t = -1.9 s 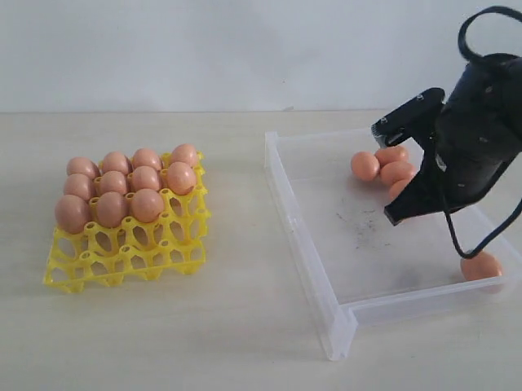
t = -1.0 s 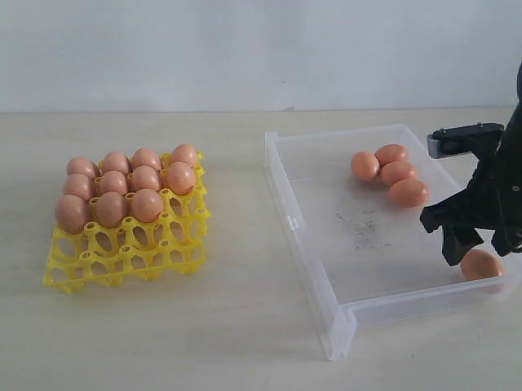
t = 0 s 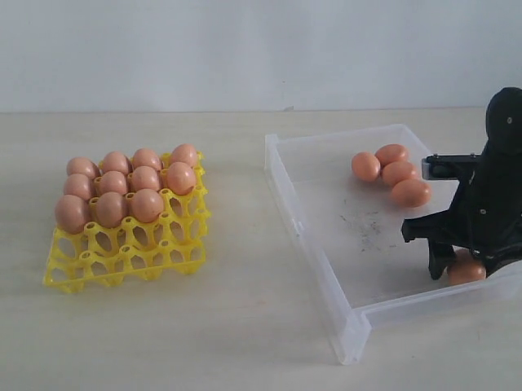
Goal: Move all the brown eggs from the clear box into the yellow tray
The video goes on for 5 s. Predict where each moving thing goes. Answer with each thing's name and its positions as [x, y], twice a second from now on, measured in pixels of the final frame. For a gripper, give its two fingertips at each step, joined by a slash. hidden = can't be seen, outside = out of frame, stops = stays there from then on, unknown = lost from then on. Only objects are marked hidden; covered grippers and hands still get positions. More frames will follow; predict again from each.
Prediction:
brown egg: [466, 269] hidden hidden [222, 153] [188, 173] [180, 182] [181, 182] [184, 189] hidden [184, 198] [184, 198]
robot's right gripper: [435, 273]/[479, 272] [379, 177]/[409, 173] [260, 100]/[291, 94] [188, 162]/[211, 146] [166, 177]/[186, 162] [157, 187]/[177, 171] [159, 185]/[179, 169] [160, 191]/[179, 175] [161, 190]/[184, 173] [134, 137]/[154, 125] [199, 140]/[199, 140]

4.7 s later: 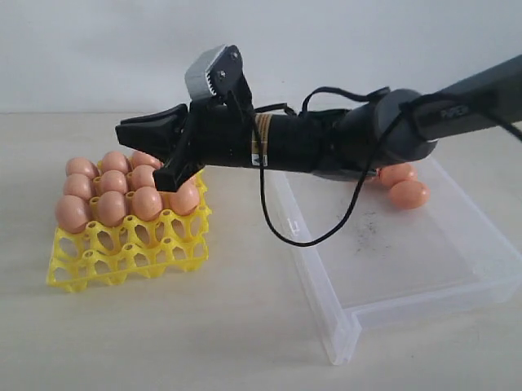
robot's left gripper: outside outside outside [1, 157]/[4, 158] [135, 94]/[137, 94] [306, 56]/[309, 57] [389, 111]/[392, 112] [336, 127]/[337, 129] [395, 135]/[397, 137] [384, 119]/[405, 131] [353, 131]/[388, 141]
robot's right gripper: [121, 131]/[122, 130] [244, 130]/[244, 130] [411, 180]/[411, 180] [413, 171]/[413, 171] [449, 111]/[449, 111] [507, 80]/[507, 80] outside outside outside outside outside

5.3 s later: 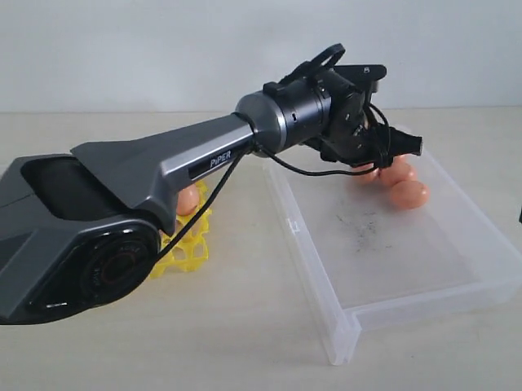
brown egg: [365, 169] [365, 169] [371, 172] [376, 174] [379, 178] [420, 154] [401, 159] hidden hidden [393, 160] [353, 178]
brown egg: [409, 194] [410, 195] [414, 202] [417, 210] [425, 223] [423, 222] [421, 213] [422, 219] stops
brown egg: [398, 173] [400, 174] [406, 177] [411, 181] [413, 181] [413, 181] [413, 181] [413, 181] [413, 181] [413, 181] hidden
robot's left gripper: [355, 152]/[392, 156] [360, 156]/[392, 152] [350, 173]/[393, 163] [360, 169]/[398, 158] [367, 164]/[396, 156] [418, 128]/[454, 136] [399, 131]/[433, 146] [448, 92]/[486, 115] [442, 71]/[469, 110] [435, 116]/[457, 159] [351, 140]/[370, 185]

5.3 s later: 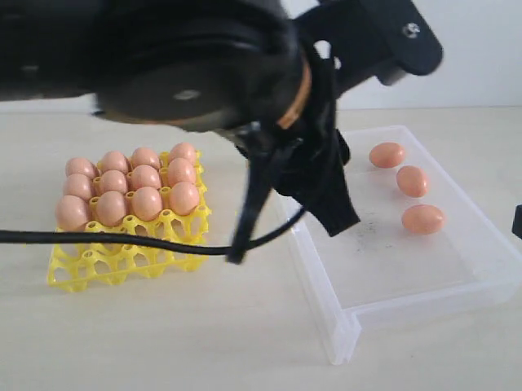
brown egg: hidden [174, 116] [62, 161] [114, 196] [167, 231] [223, 238] [266, 293] [233, 138] hidden [133, 156] [100, 179]
robot's left gripper: [291, 122]/[319, 166] [158, 100]/[199, 129] [44, 157]/[89, 164] [72, 178]/[112, 196] [176, 213]/[200, 251] [175, 215]/[206, 234] [291, 253]/[285, 307] [240, 122]/[266, 144] outside/[29, 89] [139, 144]/[172, 160] [42, 181]/[78, 185]

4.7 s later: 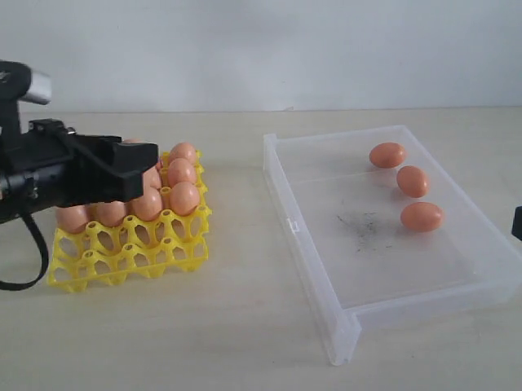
brown egg: [184, 198] [184, 198] [186, 197] [189, 195] [194, 191] stops
brown egg: [133, 156] [79, 195] [69, 226] [80, 235] [88, 238] [92, 241] stops
yellow egg tray: [130, 222] [130, 222] [132, 222] [136, 221] [143, 219] stops
robot's left gripper: [127, 148]/[159, 157] [34, 191]/[70, 193] [64, 227]/[96, 228] [68, 227]/[100, 227] [85, 228]/[115, 231] [68, 189]/[114, 191] [72, 143]/[102, 146] [120, 139]/[122, 140] [125, 148]/[128, 149] [127, 153]/[129, 155] [130, 159]/[132, 161]
robot's right gripper: outside outside outside outside outside outside outside [492, 174]/[492, 174] [441, 160]/[441, 160] [430, 224]/[433, 191] [421, 229]/[421, 196]

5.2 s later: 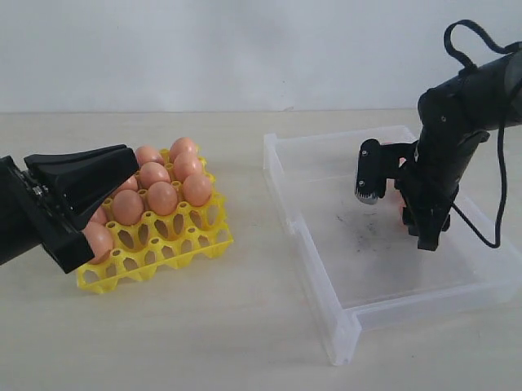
brown egg: [419, 216] [400, 193] [308, 130] [222, 127] [188, 160] hidden hidden [147, 173] [135, 194] [121, 222] [124, 220]
robot's left gripper: [130, 159]/[132, 161] [130, 160]/[132, 161] [123, 152]/[125, 153] [121, 156]/[123, 158] [118, 154]/[121, 155] [117, 154]/[120, 155] [109, 147]/[112, 148] [10, 155]/[13, 155] [6, 154]/[10, 154] stops
robot's right gripper: [416, 233]/[417, 201] [382, 197]/[394, 174] [295, 142]/[315, 125] [216, 141]/[233, 125] [174, 203]/[187, 192] [322, 139]/[352, 127] [179, 126]/[206, 101] [133, 170]/[151, 154] [106, 209]/[122, 191] [106, 233]/[120, 213] [109, 229]/[125, 210]

